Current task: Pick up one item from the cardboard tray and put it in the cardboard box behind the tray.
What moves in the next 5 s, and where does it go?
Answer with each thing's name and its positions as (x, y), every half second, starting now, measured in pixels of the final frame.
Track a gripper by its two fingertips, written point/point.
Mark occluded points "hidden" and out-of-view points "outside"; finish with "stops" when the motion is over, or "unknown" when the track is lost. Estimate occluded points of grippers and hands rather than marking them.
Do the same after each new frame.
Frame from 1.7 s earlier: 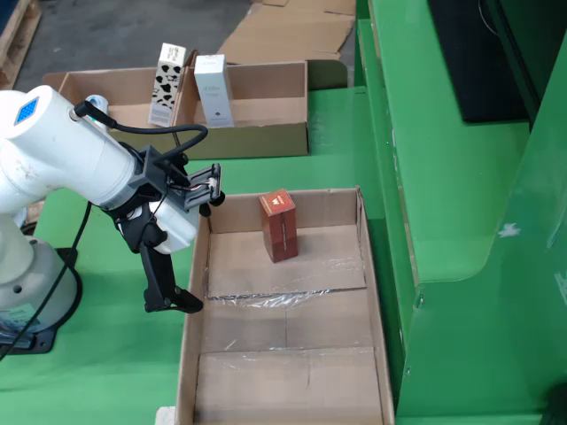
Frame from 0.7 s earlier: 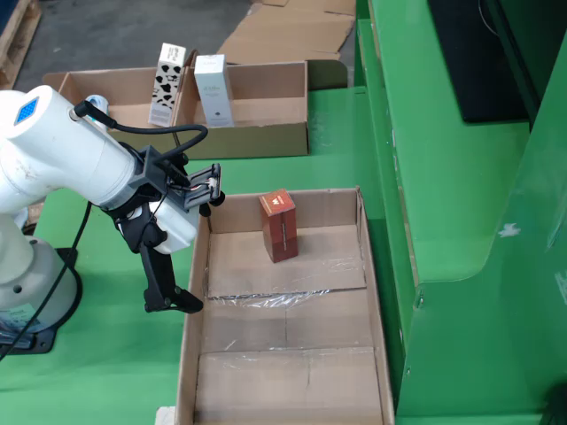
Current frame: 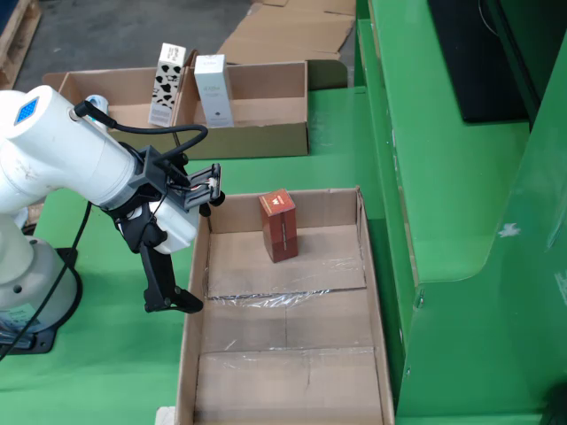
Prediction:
robot's right gripper: (207, 228)/(198, 312) (209, 222)/(201, 301) (217, 187)/(217, 258) (226, 176)/(234, 238) (235, 176)/(248, 235) (239, 202)/(253, 258) (271, 191)/(288, 248) (294, 146)/(314, 205) (294, 144)/(315, 204) (274, 165)/(294, 225) (271, 167)/(291, 227)

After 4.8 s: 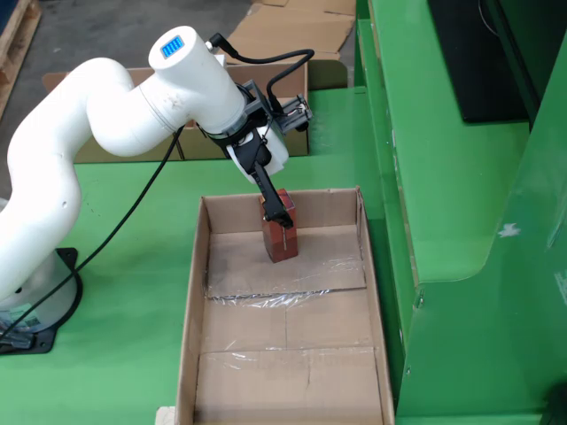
robot's right gripper: (272, 167)/(291, 227) (268, 173)/(287, 234) (273, 169)/(292, 231) (283, 160)/(302, 223) (287, 177)/(305, 239) (280, 201)/(295, 262) (269, 217)/(283, 278) (269, 217)/(283, 278) (270, 219)/(284, 279) (276, 217)/(291, 277) (282, 208)/(297, 268)

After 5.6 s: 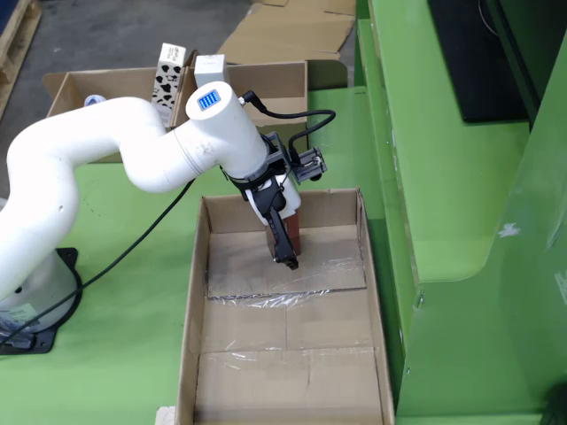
red-brown carton: (282, 224) (282, 224) (283, 224) (286, 230) (289, 236) (289, 236) (289, 236) (290, 237) (320, 145) (322, 59) (285, 24)
robot's right gripper: (282, 208)/(297, 268) (282, 208)/(297, 268) (287, 218)/(299, 266) (292, 231)/(299, 258) (292, 233)/(299, 257) (292, 233)/(299, 257) (292, 233)/(299, 257) (292, 235)/(298, 258) (341, 179)/(351, 196) (328, 51)/(338, 61) (282, 18)/(299, 17)

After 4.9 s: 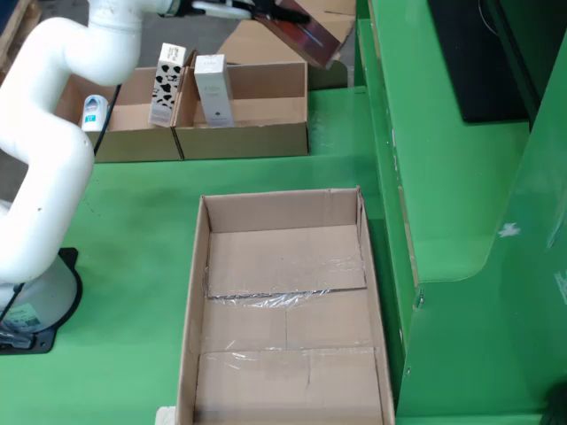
red-brown carton: (298, 28) (252, 26) (210, 29) (237, 41) (264, 52) (289, 67) (291, 81) (274, 65) (260, 56) (261, 64) (269, 78)
robot's right gripper: (292, 21)/(308, 21) outside (206, 19)/(229, 18) (204, 48)/(227, 47) (259, 44)/(276, 37) (289, 60)/(306, 56) (291, 76)/(308, 71) (263, 55)/(280, 46) (253, 49)/(269, 40) (252, 50)/(269, 41) (264, 74)/(281, 66)

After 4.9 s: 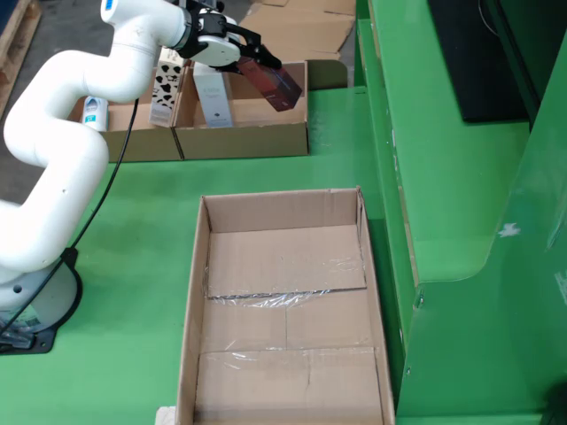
red-brown carton: (268, 78) (270, 79) (273, 81) (273, 81) (275, 87) (280, 100) (283, 108) stops
robot's right gripper: (262, 70)/(279, 62) (266, 76)/(282, 68) (268, 77)/(285, 70) (268, 77)/(285, 70) (266, 78)/(286, 68) (255, 78)/(288, 63) (248, 72)/(289, 53) stops

